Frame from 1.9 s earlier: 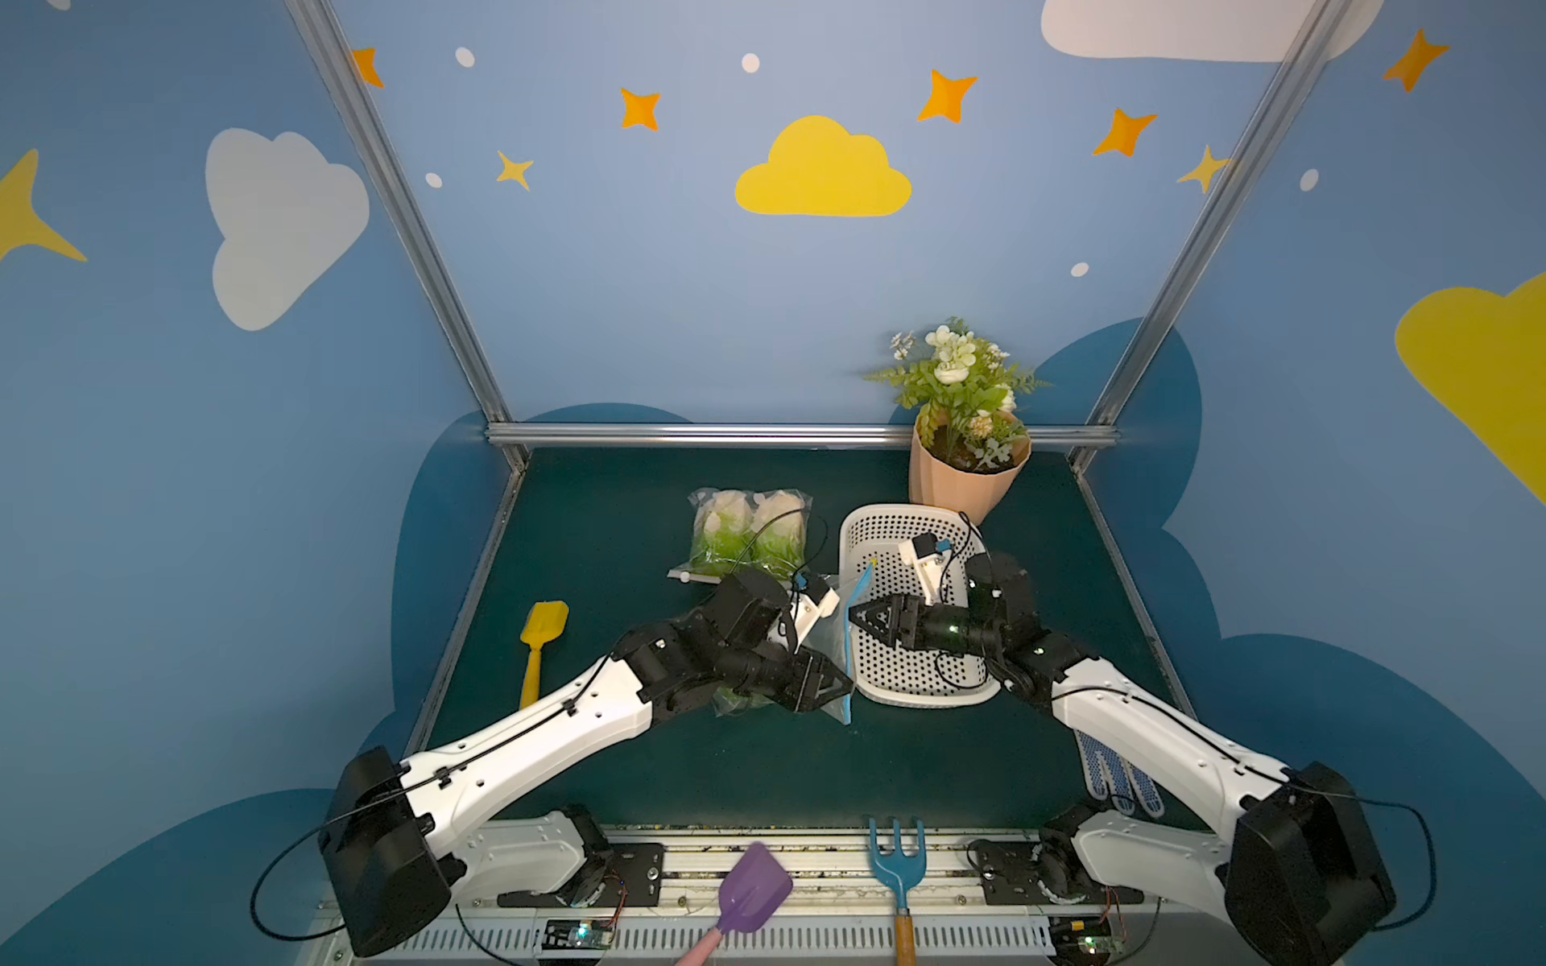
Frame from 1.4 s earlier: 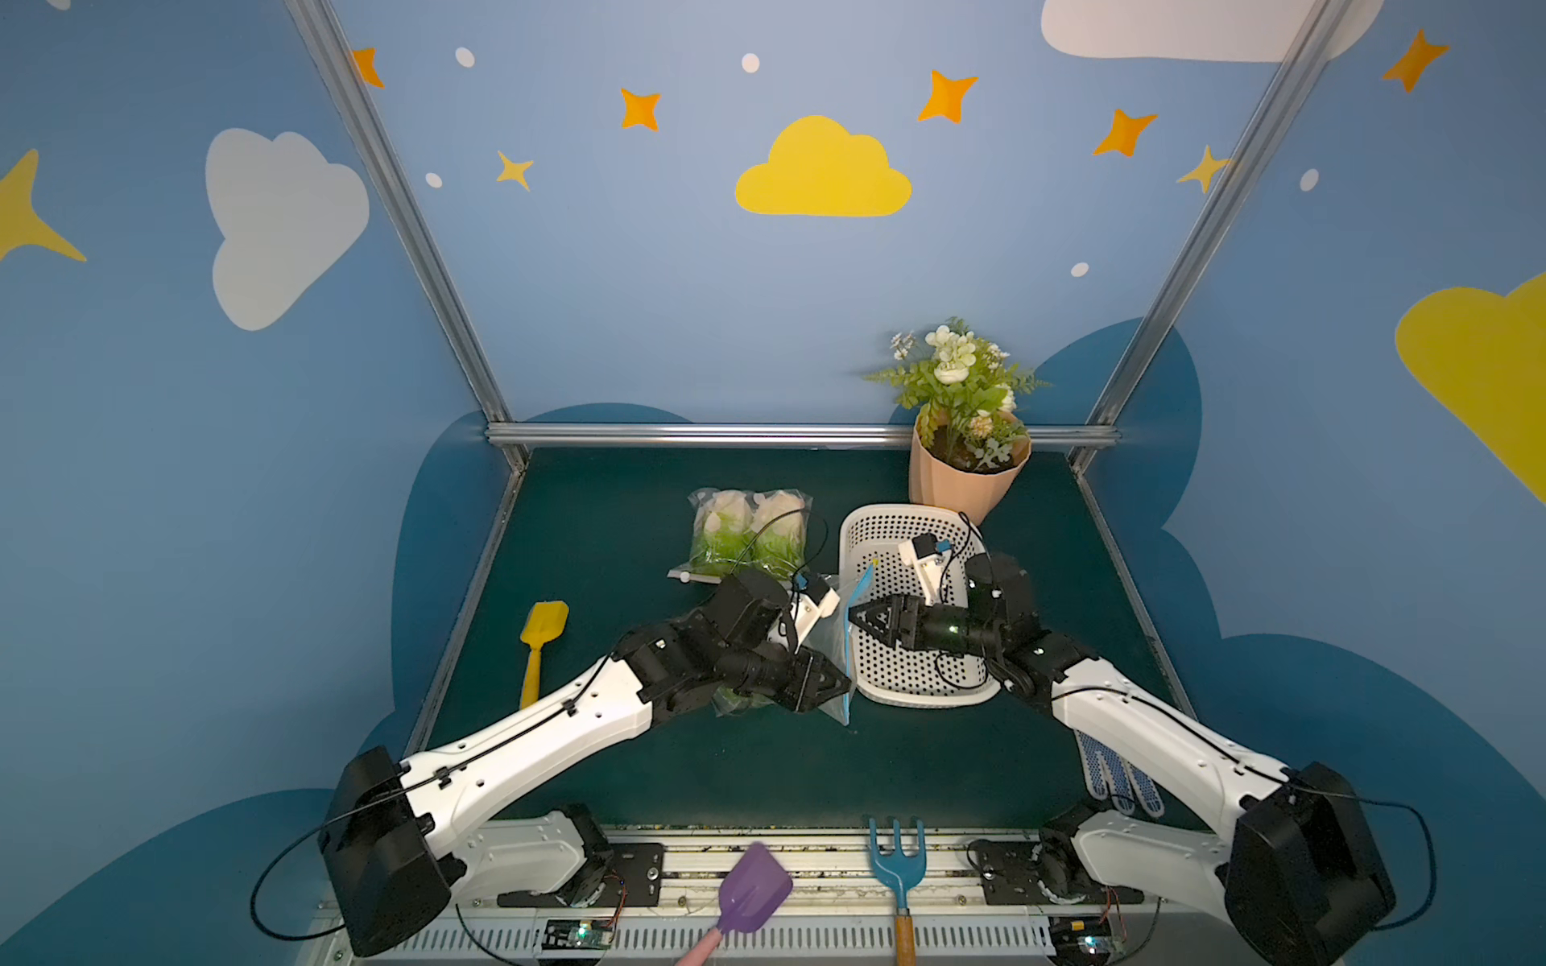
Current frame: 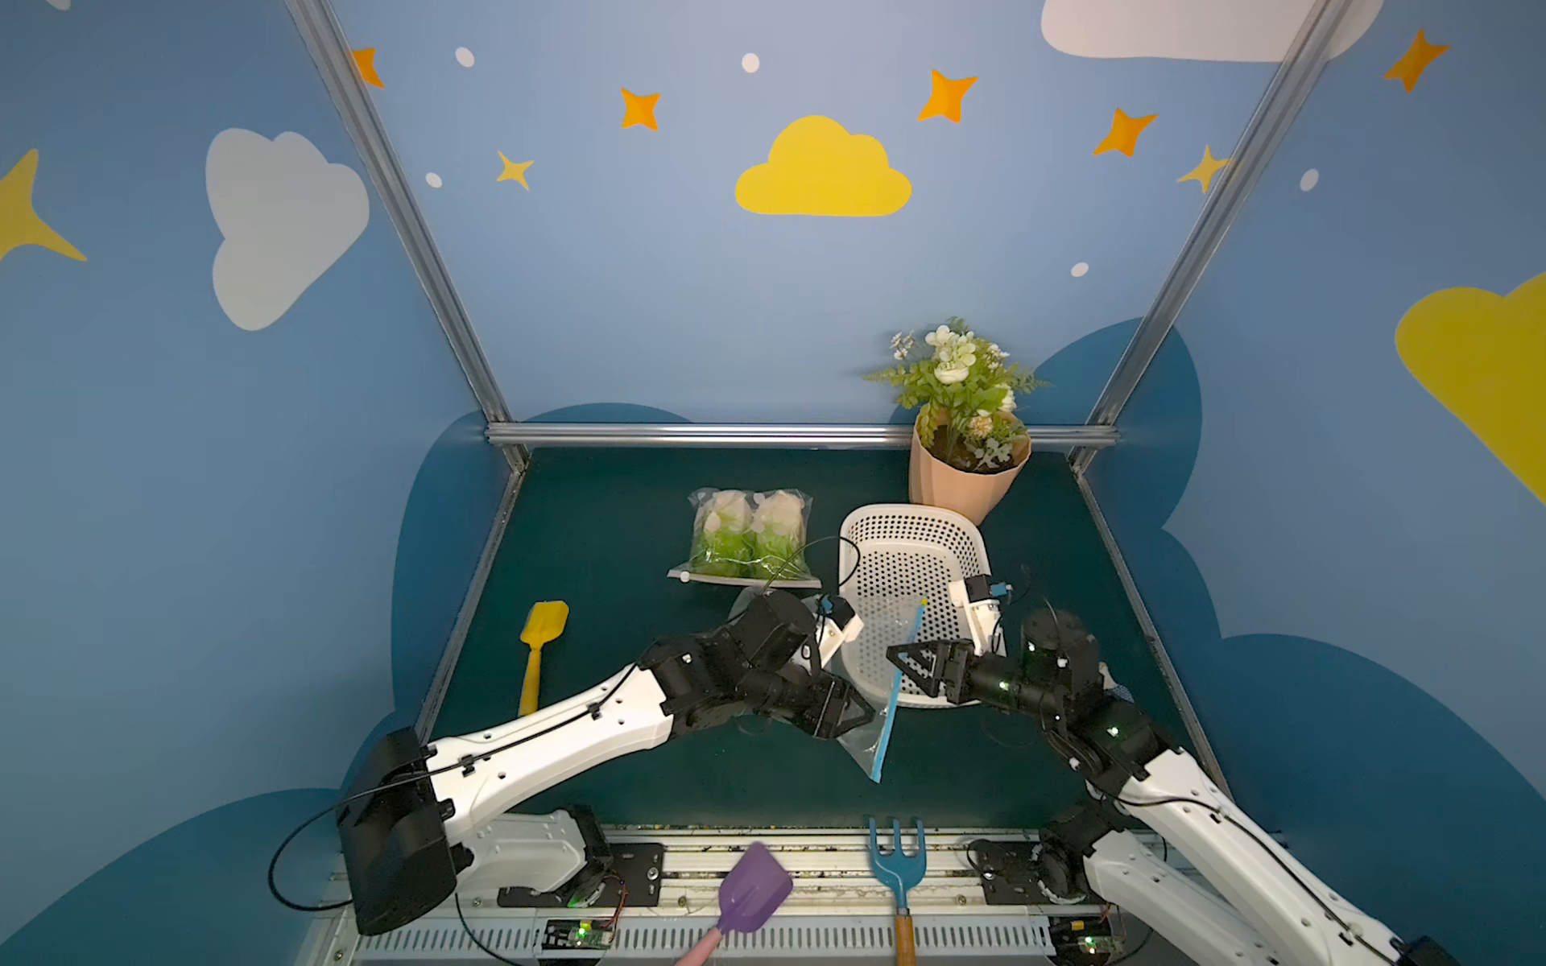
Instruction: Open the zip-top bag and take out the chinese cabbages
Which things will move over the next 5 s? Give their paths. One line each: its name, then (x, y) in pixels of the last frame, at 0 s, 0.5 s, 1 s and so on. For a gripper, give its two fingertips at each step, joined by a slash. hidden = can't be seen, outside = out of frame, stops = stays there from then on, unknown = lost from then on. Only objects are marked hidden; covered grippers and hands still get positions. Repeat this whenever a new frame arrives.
clear zip-top bag with blue seal: (816, 674) (819, 669) (821, 665) (818, 660) (814, 654) (810, 648) (795, 640) (787, 618) (791, 623) (806, 645) (806, 651)
green chinese cabbage: hidden hidden (773, 645) (771, 643) (769, 640) (766, 638) (757, 628) (748, 614) (756, 632) (762, 647) (766, 654)
robot's left gripper: (851, 705)/(872, 716) (879, 742)/(905, 765) (874, 743)/(905, 771) (860, 731)/(889, 755) (849, 729)/(879, 753) (802, 707)/(842, 729) (774, 666)/(817, 672) (766, 623)/(814, 628) (769, 594)/(818, 600) (790, 601)/(839, 620) (803, 619)/(851, 656)
robot's right gripper: (889, 652)/(909, 651) (922, 712)/(934, 713) (920, 744)/(933, 746) (920, 746)/(934, 748) (914, 746)/(928, 748) (905, 741)/(921, 744) (898, 736)/(914, 739) (878, 715)/(897, 716) stops

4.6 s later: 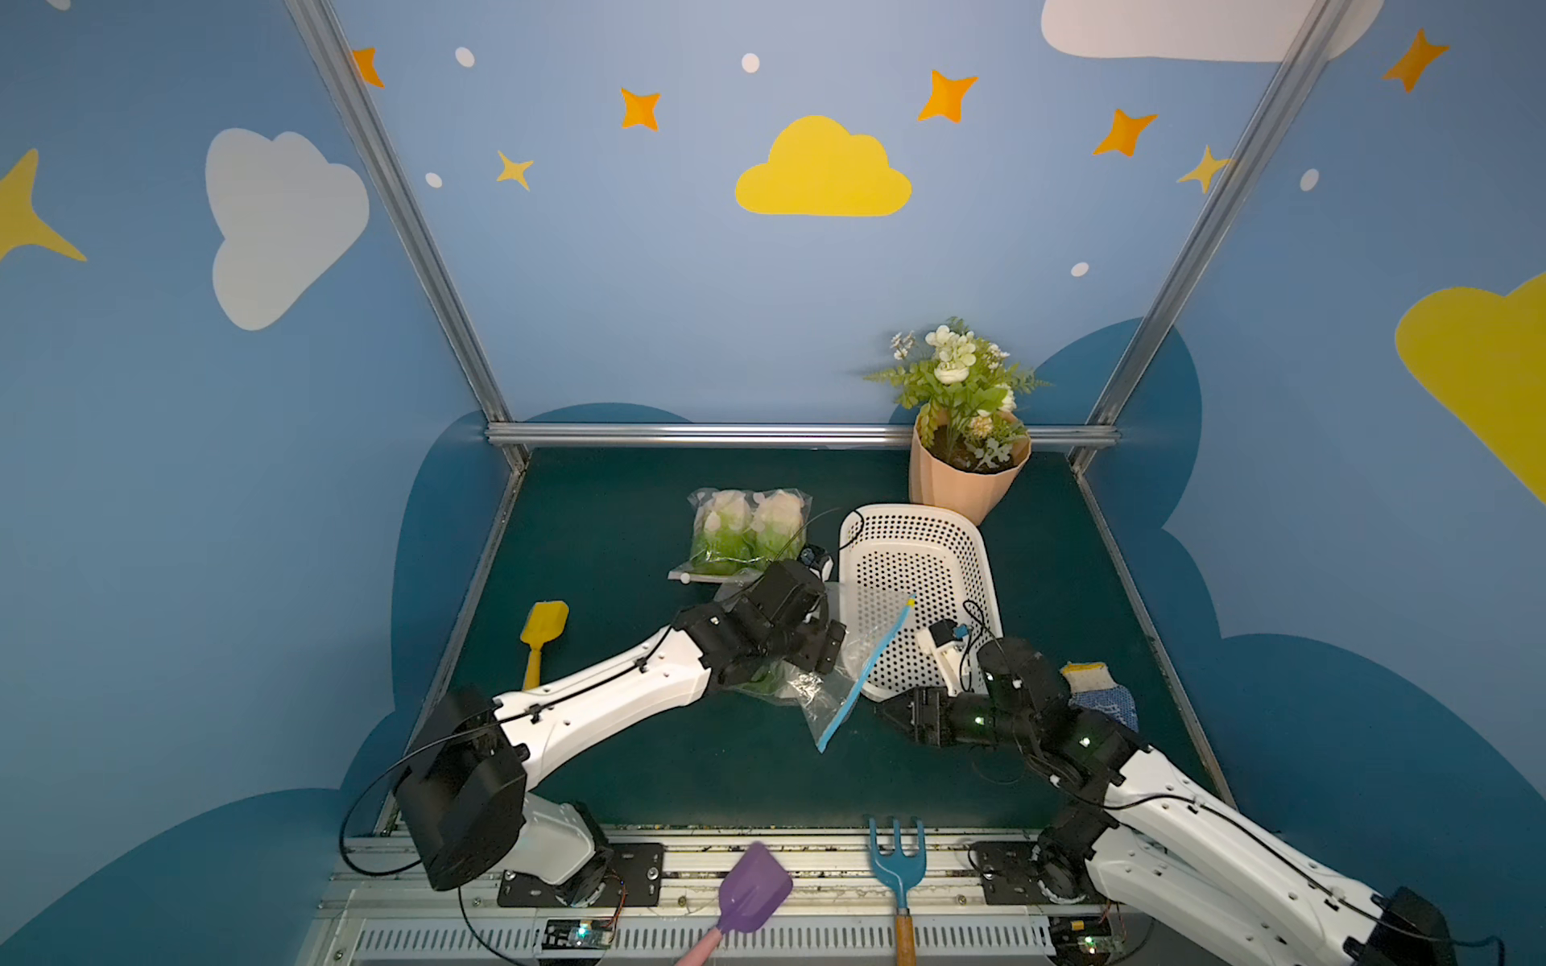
clear zip-top bag with blue seal: (809, 650) (805, 651) (800, 652) (787, 641) (780, 637) (780, 636) (771, 629) stops
robot's left gripper: (790, 613)/(840, 635) (810, 619)/(855, 656) (836, 639)/(847, 648) (819, 623)/(819, 623) (812, 614)/(812, 614) (807, 607)/(807, 607) (789, 601)/(790, 601) (762, 597)/(762, 597) (782, 606)/(782, 606) stops
robot's right gripper: (876, 710)/(896, 709) (879, 710)/(900, 709) (885, 709)/(907, 706) (879, 711)/(901, 708) (843, 664)/(864, 654) (825, 661)/(839, 653) (836, 651)/(836, 651) (846, 656)/(856, 653) (820, 596)/(842, 589) (814, 573)/(831, 571) (822, 570)/(832, 570)

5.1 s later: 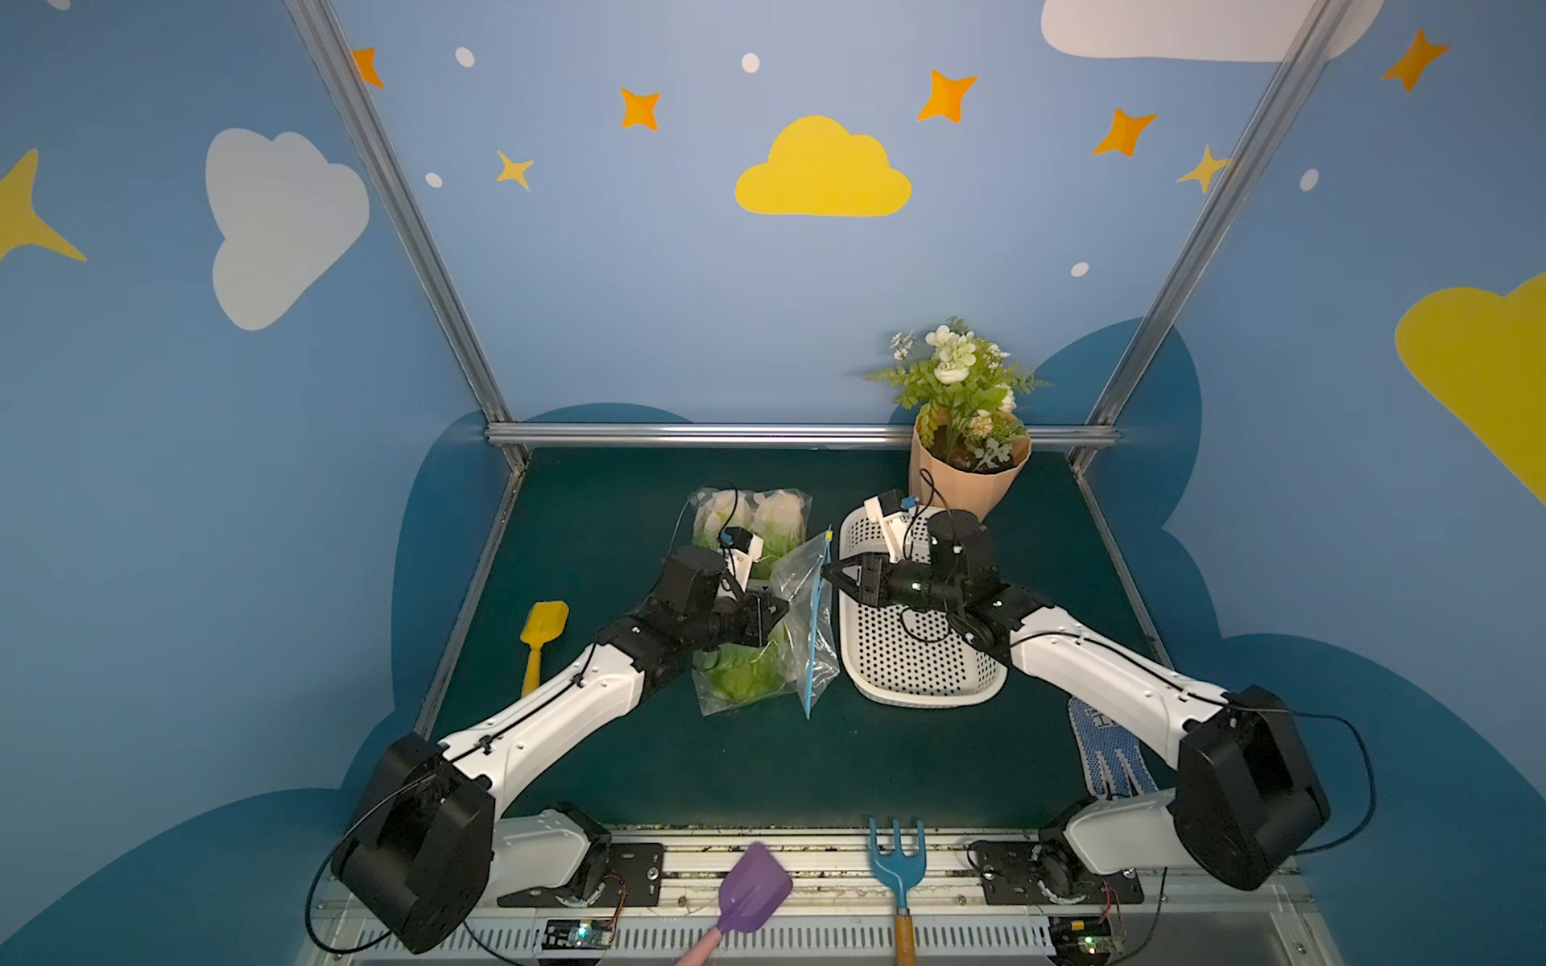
robot's left gripper: (787, 607)/(787, 607) (787, 606)/(788, 606) (787, 606)/(788, 606) (788, 605)/(789, 605) (789, 605)/(789, 605) (730, 575)/(730, 575) (730, 551)/(758, 551) (784, 594)/(825, 607) (781, 598)/(788, 600) (771, 588)/(771, 588) (816, 597)/(817, 597)
robot's right gripper: (824, 570)/(833, 569) (825, 568)/(831, 568) (822, 571)/(831, 571) (820, 577)/(827, 577) (818, 575)/(818, 575) (837, 584)/(838, 584) (836, 590)/(836, 590) (831, 593)/(831, 593) (836, 592)/(836, 591) (854, 604)/(854, 604) (858, 582)/(865, 578)

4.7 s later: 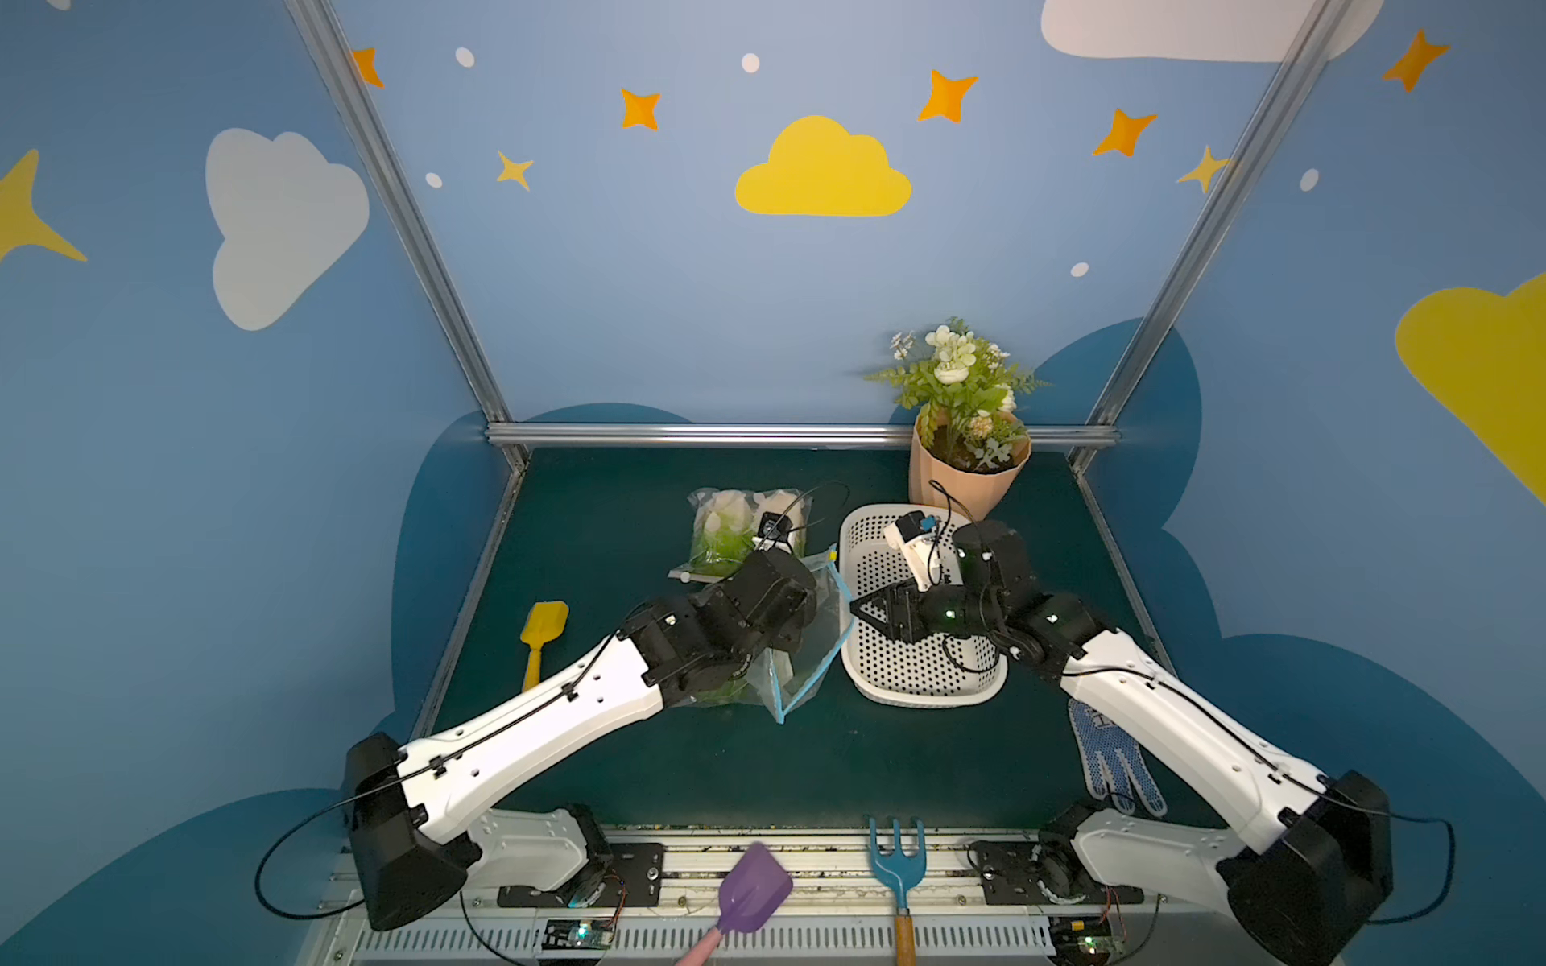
robot's left gripper: (783, 593)/(784, 593) (820, 590)/(820, 590) (829, 580)/(830, 580) (787, 572)/(838, 579) (660, 610)/(706, 589) (694, 632)/(733, 607) (727, 615)/(735, 608) (725, 585)/(725, 585) (695, 586)/(696, 586) (665, 606)/(665, 606) (653, 608)/(654, 608)
robot's right gripper: (852, 607)/(871, 601) (856, 577)/(857, 576) (823, 605)/(825, 605) (800, 606)/(813, 607) (798, 618)/(814, 619) (797, 626)/(814, 627) (795, 629)/(813, 630) (781, 644)/(800, 645) (785, 643)/(803, 645) (805, 646)/(823, 648) (803, 642)/(823, 642)

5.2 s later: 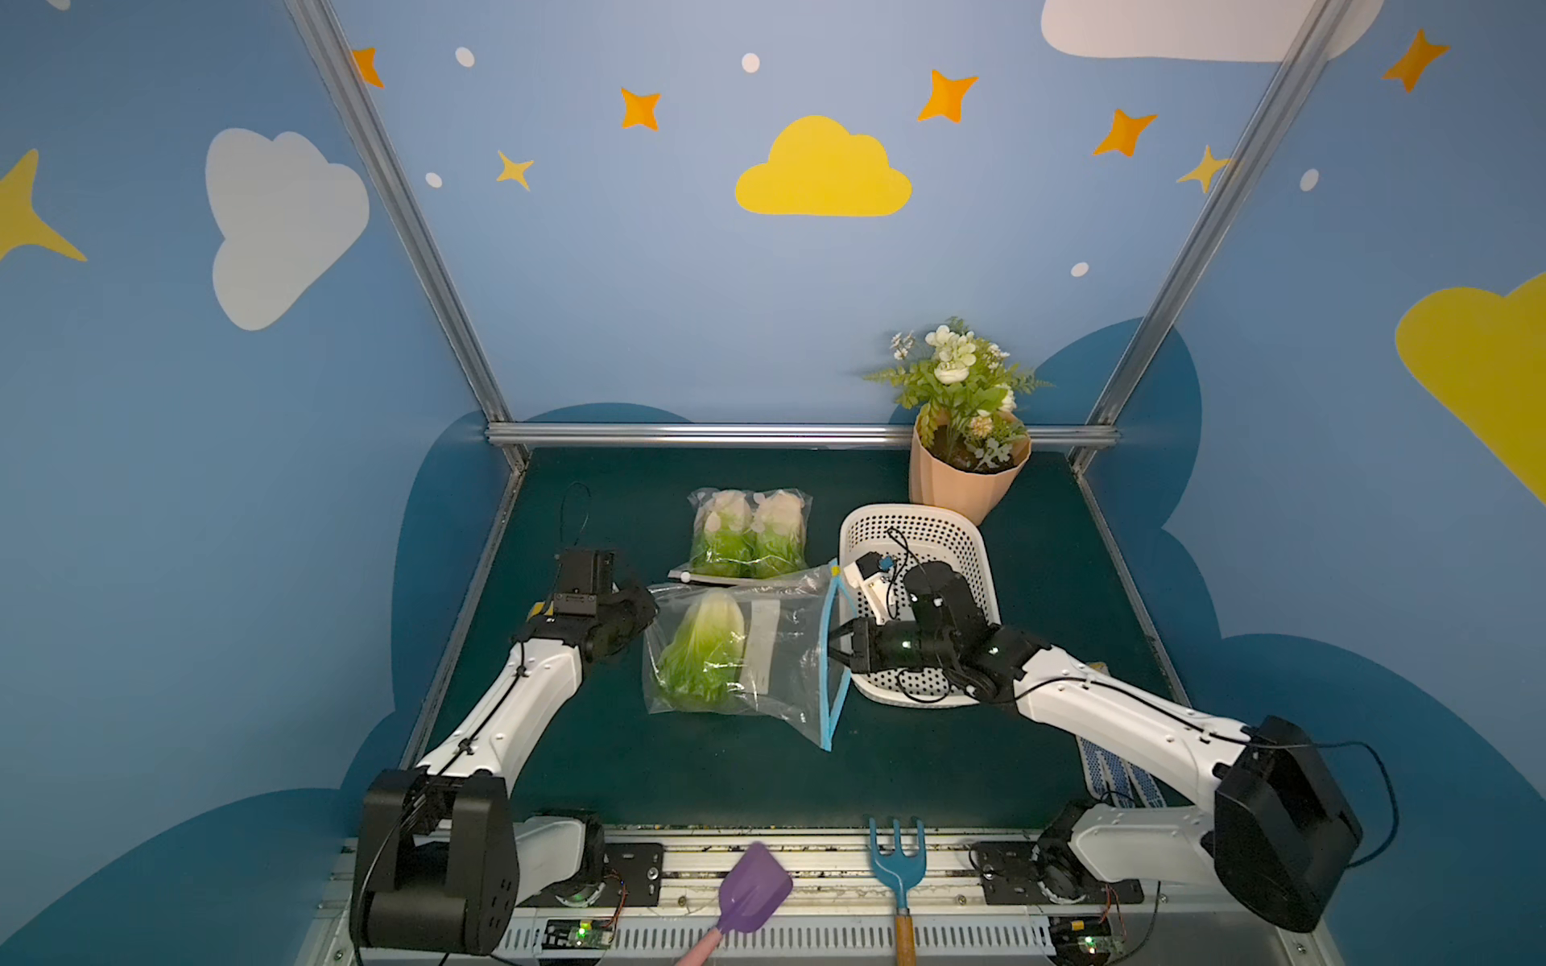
clear zip-top bag with blue seal: (749, 650) (745, 645) (741, 640) (731, 633) (712, 621) (711, 627) (715, 638) (709, 644) (696, 637) (704, 652) (698, 652)
green chinese cabbage: (703, 650) (698, 651) (693, 652) (685, 643) (672, 620) (676, 627) (683, 640) (677, 645) (662, 633) (672, 652) (664, 654)
robot's left gripper: (648, 606)/(648, 606) (640, 606)/(640, 606) (637, 607)/(638, 607) (634, 607)/(635, 606) (621, 566)/(621, 565) (641, 575)/(642, 575) (640, 580)/(640, 580) (612, 598)/(613, 598) (612, 582)/(612, 582) (616, 601)/(617, 600) (610, 602)/(610, 602)
robot's right gripper: (817, 644)/(819, 644) (818, 642)/(838, 640) (816, 598)/(839, 598) (802, 602)/(816, 603) (807, 614)/(807, 614) (804, 617)/(804, 617) (802, 621)/(802, 621) (813, 630)/(813, 630) (802, 642)/(802, 642) (800, 647)/(801, 647) (805, 637)/(818, 636)

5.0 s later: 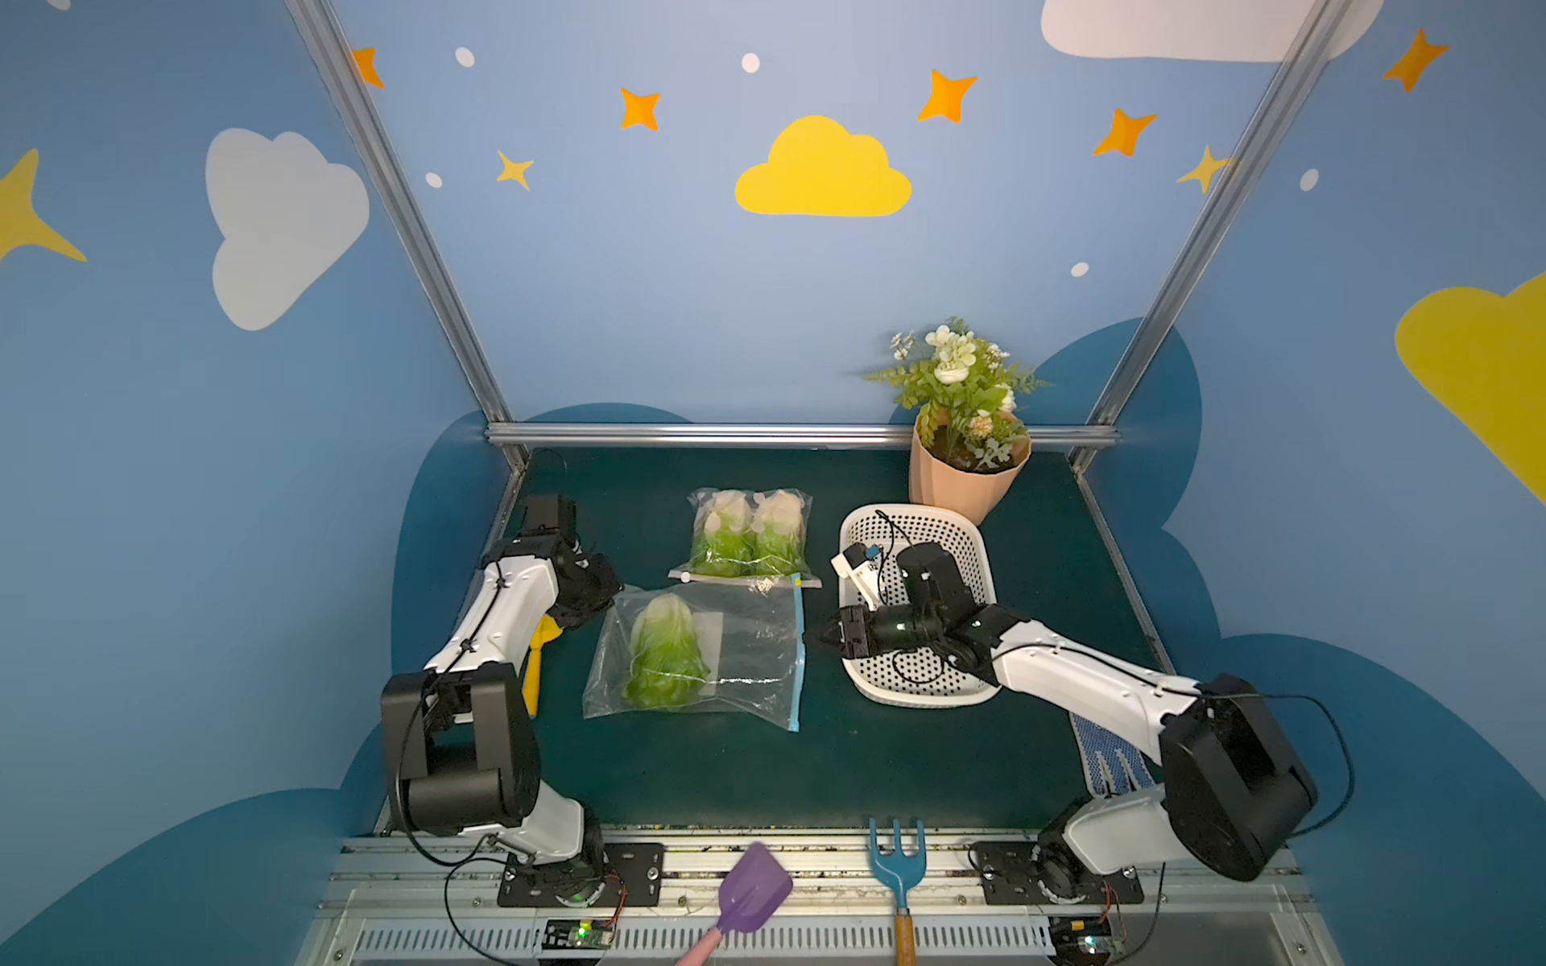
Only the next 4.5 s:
robot's left gripper: (610, 602)/(610, 602) (602, 608)/(602, 607) (607, 609)/(608, 609) (639, 628)/(639, 628) (642, 626)/(643, 626) (646, 629)/(646, 629) (646, 629)/(646, 629) (651, 630)/(651, 630) (658, 629)/(659, 628) (662, 623)/(662, 622)
robot's right gripper: (805, 637)/(818, 636) (811, 647)/(811, 647) (772, 627)/(772, 627) (727, 634)/(738, 636) (713, 647)/(726, 649) (708, 652)/(718, 653) (717, 661)/(727, 661) (699, 653)/(719, 654) (688, 649)/(709, 652) (694, 656)/(700, 657)

